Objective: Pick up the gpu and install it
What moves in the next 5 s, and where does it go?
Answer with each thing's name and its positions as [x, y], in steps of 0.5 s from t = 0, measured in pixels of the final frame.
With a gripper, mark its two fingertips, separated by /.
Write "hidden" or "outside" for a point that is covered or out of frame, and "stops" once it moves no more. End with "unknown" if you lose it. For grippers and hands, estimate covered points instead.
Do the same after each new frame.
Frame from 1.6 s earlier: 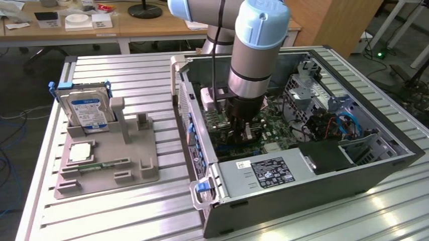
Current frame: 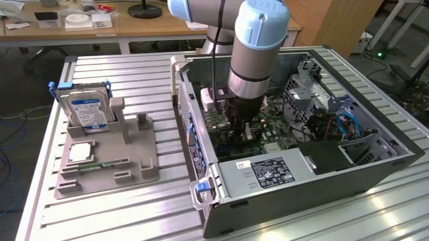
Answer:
gripper: [232, 139]/[235, 145] [232, 139]/[235, 145] [232, 139]/[234, 145] [232, 139]/[234, 145] [231, 137]/[234, 145] [232, 135]/[235, 143] [233, 131]/[236, 140] [234, 128]/[237, 136] [235, 125]/[238, 133] [235, 124]/[238, 132] [236, 127]/[237, 129]

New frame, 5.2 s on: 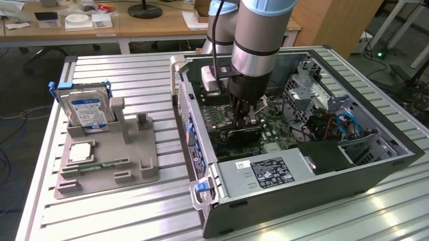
gripper: [236, 128]/[236, 128] [236, 128]/[236, 128] [236, 128]/[236, 128] [236, 128]/[236, 128] [235, 128]/[235, 128] [231, 129]/[231, 129] [230, 125]/[230, 125] [230, 121]/[230, 121] [229, 120]/[229, 121] [226, 121]/[227, 121] [223, 120]/[223, 120]

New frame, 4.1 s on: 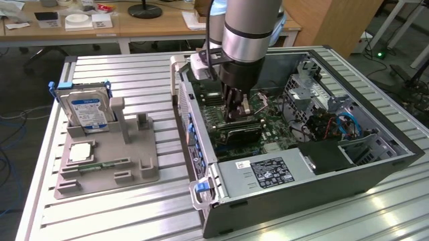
gripper: [229, 120]/[229, 121] [226, 121]/[226, 121] [223, 120]/[223, 120] [217, 120]/[217, 120] [213, 120]/[213, 120] [210, 120]/[210, 121] [208, 121]/[208, 121] [206, 120]/[206, 120] stops

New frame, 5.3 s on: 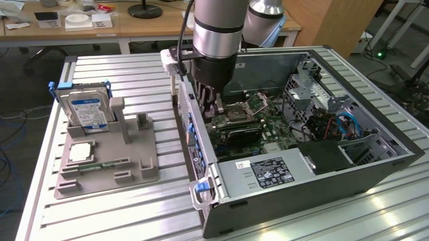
gripper: [205, 121]/[205, 122] [205, 122]/[205, 122] [206, 123]/[206, 123] [206, 124]/[206, 124] [206, 123]/[206, 124] [205, 123]/[205, 123] [205, 124]/[205, 124] [207, 124]/[207, 124] [209, 124]/[209, 124] [212, 124]/[212, 124] [217, 123]/[217, 123]

